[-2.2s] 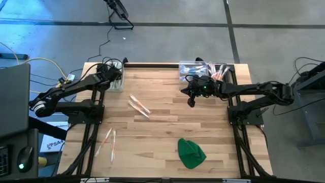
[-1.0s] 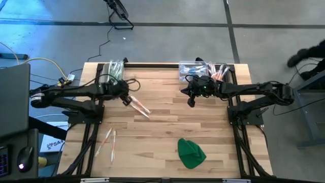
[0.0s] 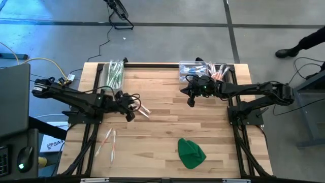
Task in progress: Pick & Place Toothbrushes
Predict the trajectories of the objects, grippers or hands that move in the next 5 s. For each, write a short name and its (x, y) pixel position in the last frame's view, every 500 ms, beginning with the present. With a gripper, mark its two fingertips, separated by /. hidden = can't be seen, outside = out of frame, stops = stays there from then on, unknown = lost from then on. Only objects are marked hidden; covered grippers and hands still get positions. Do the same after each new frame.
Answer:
wrapped orange toothbrush: (139, 109) (139, 109) (139, 109) (139, 109) (139, 109) (139, 109) (139, 109) (139, 109) (140, 110) (142, 114) (144, 116)
robot's left gripper: (135, 103)/(137, 107) (135, 103)/(137, 106) (135, 103)/(137, 106) (136, 103)/(139, 106) (139, 104)/(141, 108) (140, 104)/(142, 108) (139, 107)/(140, 111) (135, 106)/(136, 110) (138, 107)/(139, 111) (139, 113)/(139, 117) (139, 117)/(139, 117)

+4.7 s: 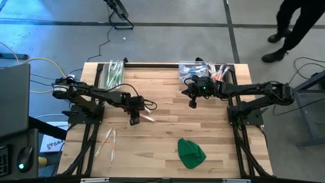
wrapped orange toothbrush: (143, 115) (144, 116) (150, 116) (170, 96) (176, 90) (178, 87) (183, 88) (193, 95) (195, 91) stops
robot's left gripper: (139, 114)/(139, 117) (140, 118)/(140, 118) (145, 118)/(145, 118) (164, 98)/(164, 98) (172, 85)/(172, 85) (172, 84)/(172, 84) (172, 84)/(172, 84) (170, 86)/(170, 86) (168, 88)/(168, 88) stops
robot's right gripper: (182, 92)/(182, 92) (182, 92)/(182, 92) (184, 94)/(184, 94) (185, 99)/(185, 99) (180, 88)/(180, 87) (179, 89)/(179, 81) (179, 85)/(179, 84) (181, 92)/(181, 92) (194, 89)/(194, 89) (196, 92)/(197, 91) (196, 98)/(199, 91)

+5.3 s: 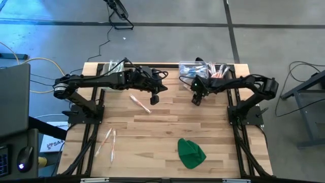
wrapped orange toothbrush: (195, 92) (194, 94) (196, 94) (206, 83) (216, 71) (220, 69) (221, 73) stops
robot's left gripper: (167, 89)/(167, 89) (167, 89)/(167, 89) (167, 89)/(167, 89) (167, 89)/(167, 89) (167, 89)/(167, 89) (165, 90)/(165, 90) (160, 90)/(160, 90) (154, 94)/(154, 94) (144, 102)/(144, 102) (132, 100)/(132, 100) (126, 98)/(126, 98)
robot's right gripper: (195, 100)/(197, 95) (196, 99)/(197, 97) (195, 97)/(195, 97) (203, 85)/(203, 85) (216, 72)/(216, 72) (220, 72)/(221, 72) (221, 74)/(223, 73) (218, 74)/(224, 72) (213, 72)/(218, 70) (189, 82)/(193, 78) (172, 95)/(174, 89)

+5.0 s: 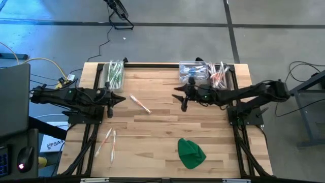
wrapped orange toothbrush: (140, 104) (140, 104) (140, 104) (140, 104) (140, 104) (138, 105) (139, 104) (144, 94) (163, 87) (188, 84) (213, 81)
robot's right gripper: (172, 95)/(174, 89) (155, 103)/(155, 97) (146, 111)/(147, 106) (147, 114)/(147, 109) (147, 114)/(147, 109) (148, 110)/(148, 107) (148, 109)/(148, 109) (151, 100)/(151, 100) (171, 88)/(171, 88) (209, 89)/(209, 89) (214, 89)/(214, 89)

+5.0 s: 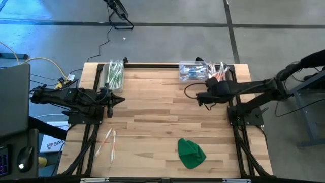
wrapped orange toothbrush: (213, 81) (218, 73) (219, 74) stops
robot's left gripper: (125, 99)/(125, 99) (125, 99)/(125, 99) (125, 99)/(125, 99) (125, 99)/(125, 99) (125, 99)/(125, 99) (125, 99)/(125, 99) (125, 99)/(125, 99) (125, 99)/(125, 99) (125, 99)/(125, 99) (126, 99)/(126, 99) (131, 104)/(131, 104)
robot's right gripper: (214, 89)/(214, 89) (221, 80)/(221, 80) (217, 78)/(217, 78) (220, 82)/(220, 82) (217, 81)/(220, 79) (215, 79)/(220, 77) (209, 81)/(213, 78) (204, 90)/(206, 87) (190, 88)/(191, 88) (192, 91)/(192, 91) (193, 93)/(193, 93)

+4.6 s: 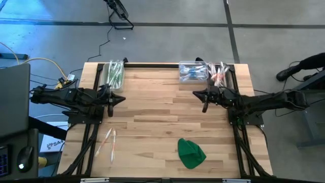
robot's left gripper: (126, 98)/(126, 98) (133, 108)/(133, 108) (130, 129)/(130, 129) (115, 129)/(115, 129) (109, 135)/(109, 135) (105, 137)/(107, 139) (103, 137)/(106, 139) (99, 143)/(102, 145) (102, 143)/(105, 145) (102, 143)/(105, 144) (104, 144)/(104, 144)

